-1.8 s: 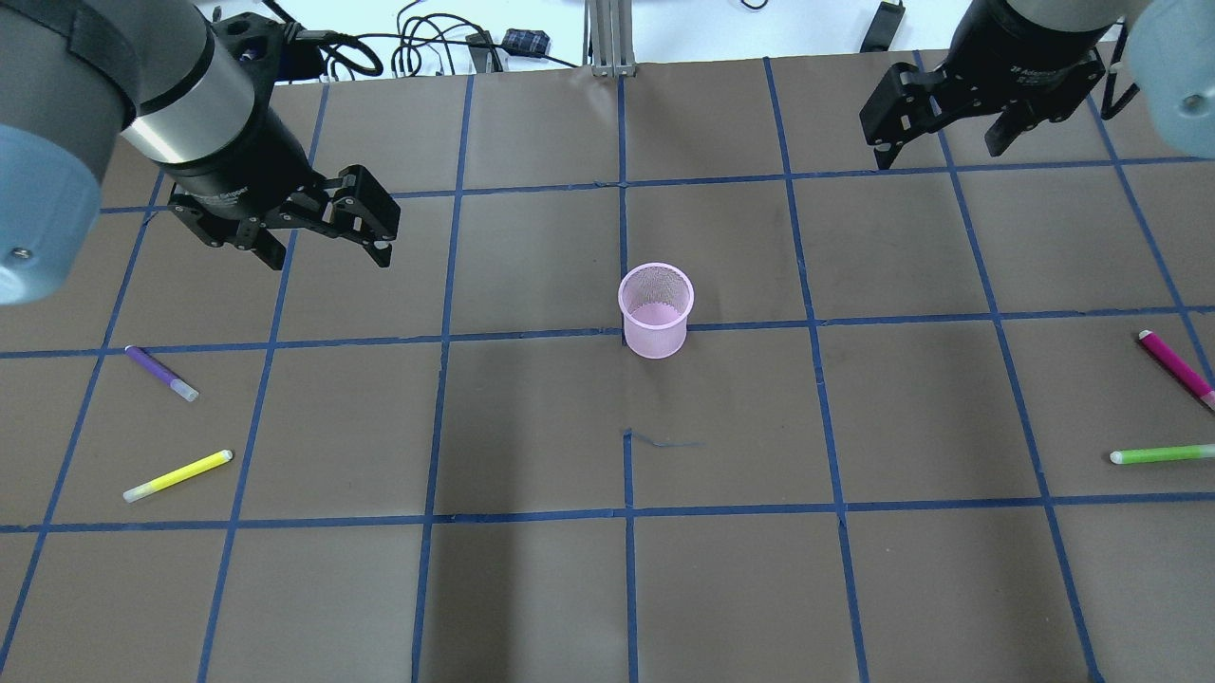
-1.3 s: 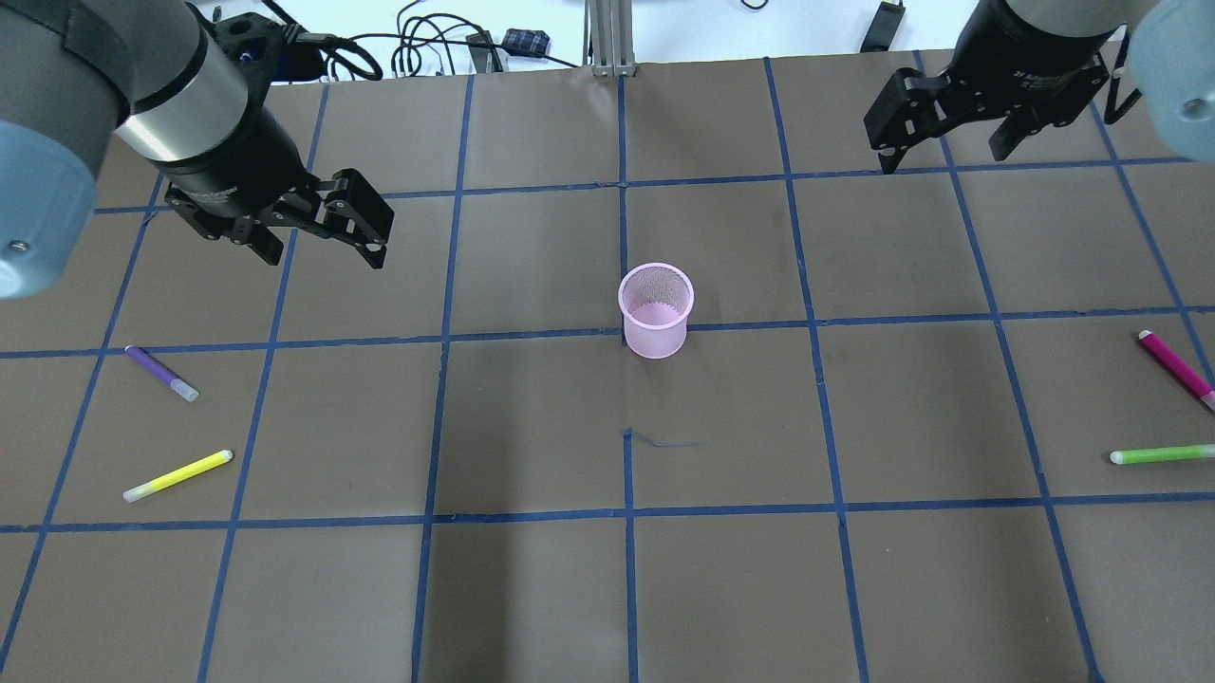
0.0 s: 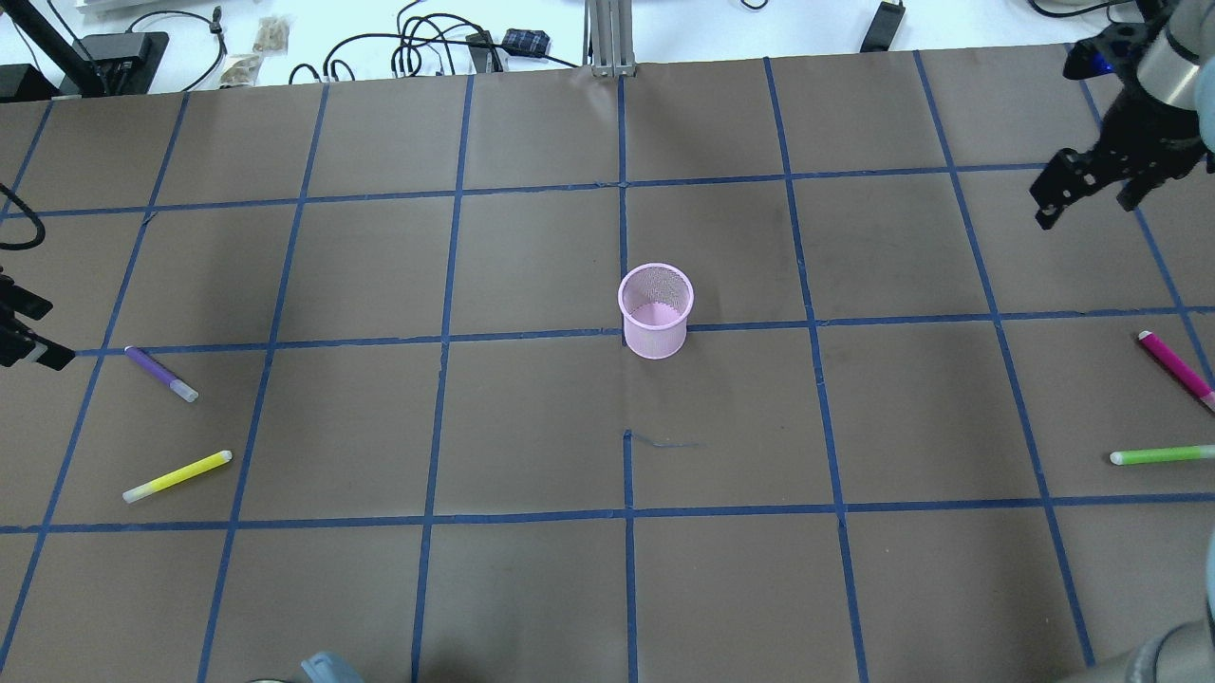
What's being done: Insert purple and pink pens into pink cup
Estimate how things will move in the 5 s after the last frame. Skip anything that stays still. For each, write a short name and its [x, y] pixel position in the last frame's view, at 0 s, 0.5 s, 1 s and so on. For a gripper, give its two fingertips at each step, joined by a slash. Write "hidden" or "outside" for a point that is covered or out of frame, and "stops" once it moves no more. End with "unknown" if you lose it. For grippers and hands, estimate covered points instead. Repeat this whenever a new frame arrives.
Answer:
purple pen: [161, 374] [161, 374] [161, 374] [161, 374] [161, 374] [160, 373] [158, 368] [164, 346] [195, 323] [252, 302] [309, 280]
pink pen: [1179, 372] [1179, 372] [1179, 372] [1179, 372] [1179, 372] [1181, 370] [1171, 349] [1068, 238] [952, 188] [822, 203] [692, 219]
robot's left gripper: [50, 314]/[69, 360] [73, 325]/[56, 386] [123, 335]/[85, 393] [154, 348]/[113, 404] [168, 355]/[129, 408] [174, 357]/[148, 397] [167, 374]/[164, 379] [161, 354]/[158, 359] [184, 313]/[181, 319] [254, 279]/[254, 284] [312, 272]/[317, 275]
robot's right gripper: [1048, 225]/[1124, 207] [1167, 317]/outside [1156, 362]/[1203, 327] [1151, 357]/[1184, 333] [1144, 353]/[1171, 333] [1146, 351]/[1165, 337] [1156, 333]/[1166, 327] [1090, 211]/[1100, 203] [875, 110]/[885, 103] [682, 126]/[695, 119] [640, 176]/[653, 170]

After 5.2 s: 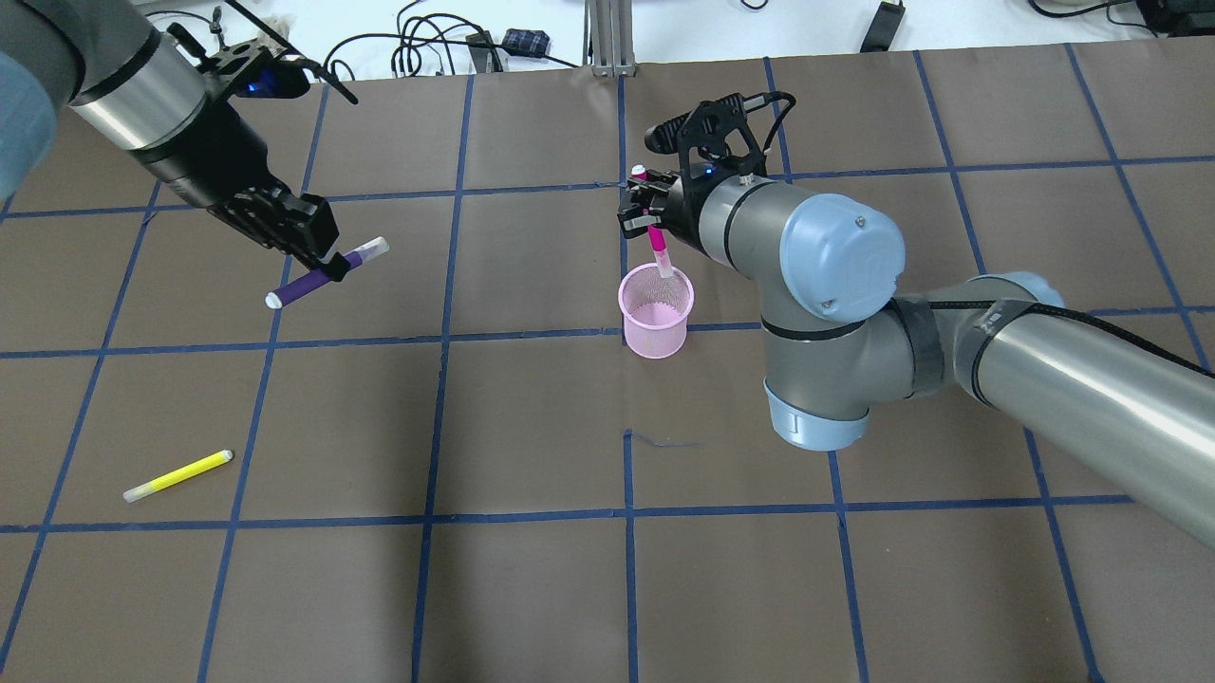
purple pen: [326, 273] [401, 275] [475, 276] [534, 276] [596, 276] [653, 288] [663, 305] stops
pink pen: [653, 224] [656, 253] [659, 283] [662, 299] stops
robot's left gripper: [336, 274]/[342, 275] [420, 279]/[427, 276] [510, 297]/[516, 292] [540, 295]/[546, 290] [622, 285]/[626, 279] [669, 290]/[672, 284] [667, 309]/[680, 289] [647, 313]/[687, 249] [596, 256]/[643, 187] [434, 268]/[514, 230] [335, 247]/[431, 244]
robot's right gripper: [634, 187]/[647, 181] [629, 223]/[641, 217] [630, 233]/[643, 228] [637, 210]/[693, 193] [728, 175]/[796, 164] [842, 208]/[915, 196] [874, 205]/[952, 190] [880, 185]/[960, 170] [886, 160]/[973, 148] [845, 181]/[943, 168] [854, 204]/[952, 192]

